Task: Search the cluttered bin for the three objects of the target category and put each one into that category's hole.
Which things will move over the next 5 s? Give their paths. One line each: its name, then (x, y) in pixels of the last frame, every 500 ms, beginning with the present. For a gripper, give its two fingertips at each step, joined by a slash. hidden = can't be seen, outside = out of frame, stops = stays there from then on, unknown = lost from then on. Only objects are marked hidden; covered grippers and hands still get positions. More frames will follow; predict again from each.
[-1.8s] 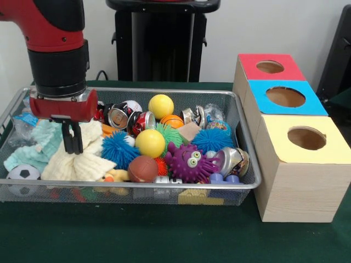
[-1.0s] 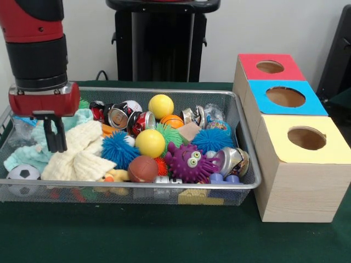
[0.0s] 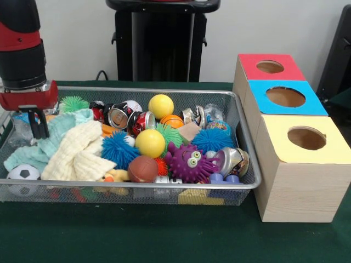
mint green cloth: (47, 141) (49, 141) (55, 144) (57, 144) (61, 144) (68, 143) (73, 142) (75, 141) (78, 139) (82, 137) (88, 134)
cream cloth: (78, 156) (78, 156) (80, 156) (81, 157) (82, 157) (85, 156) (87, 155) (87, 154) (87, 153) (84, 155) (83, 155)
gripper: (39, 140)/(39, 140) (49, 138)/(49, 138) (68, 157)/(68, 157) (71, 164)/(71, 164) (72, 164)/(72, 164) (84, 159)/(84, 159) (90, 156)/(90, 156) (89, 155)/(89, 155) (95, 150)/(95, 150) (102, 141)/(102, 141) (108, 134)/(108, 134)

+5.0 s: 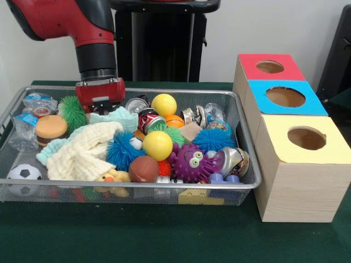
mint green cloth: (88, 134) (90, 131) (93, 129) (93, 128) (95, 125) (97, 123) stops
gripper: (108, 134)/(108, 134) (114, 128)/(114, 128) (117, 124)/(117, 124) (118, 120)/(118, 120) (124, 112)/(124, 112) (124, 105)/(124, 105) (127, 97)/(127, 97) (143, 81)/(143, 81) (159, 68)/(159, 68) stops

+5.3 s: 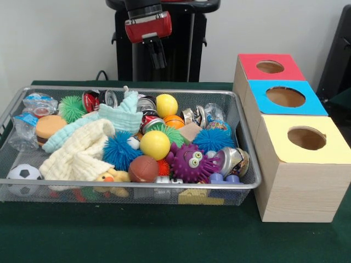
gripper: (159, 67)/(159, 67) (171, 65)/(155, 69) (176, 62)/(160, 66) (171, 64)/(155, 67) (162, 67)/(146, 70) (153, 73)/(136, 76) (142, 78)/(125, 80) (143, 84)/(127, 87) (152, 92)/(135, 95) (141, 99)/(125, 102) (132, 100)/(116, 103)

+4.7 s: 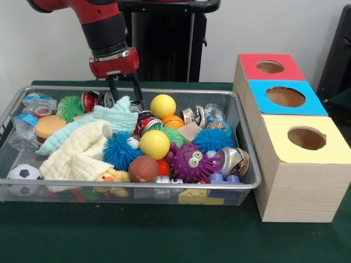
gripper: (136, 101)/(120, 103) (132, 100)/(116, 103) (137, 101)/(121, 103) (144, 101)/(128, 104) (141, 100)/(124, 103) (135, 98)/(118, 100) (130, 103)/(113, 105) (130, 110)/(112, 112) (137, 115)/(120, 117) (136, 119)/(119, 121) (135, 122)/(118, 124)

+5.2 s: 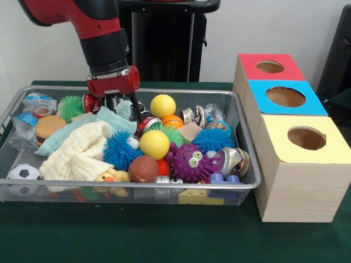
mint green cloth: (90, 127) (90, 127) (89, 128) (88, 126) (84, 119) (82, 110) (85, 108) (85, 104) (79, 102) (77, 100) (79, 94)
gripper: (134, 123)/(117, 125) (134, 125)/(117, 126) (127, 127)/(127, 127) (125, 122)/(125, 122) (101, 94)/(101, 94) (94, 79)/(94, 79) (109, 75)/(109, 75) (100, 67)/(100, 67) (85, 54)/(85, 54) (81, 50)/(81, 50) (80, 42)/(80, 42)

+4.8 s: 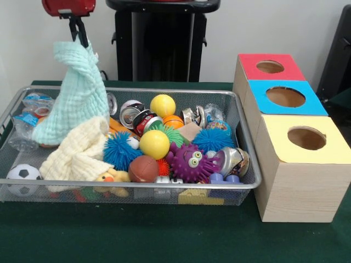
mint green cloth: (76, 99) (82, 87) (81, 77) (79, 71) (79, 53) (78, 39) (77, 34) (69, 38) (55, 49) (58, 82) (60, 108)
gripper: (79, 47)/(79, 47) (83, 35)/(83, 35) (76, 27)/(76, 27) (70, 25)/(70, 25) (66, 11)/(66, 11) outside outside outside (38, 4)/(38, 4) (42, 36)/(38, 36) (67, 52)/(51, 52)

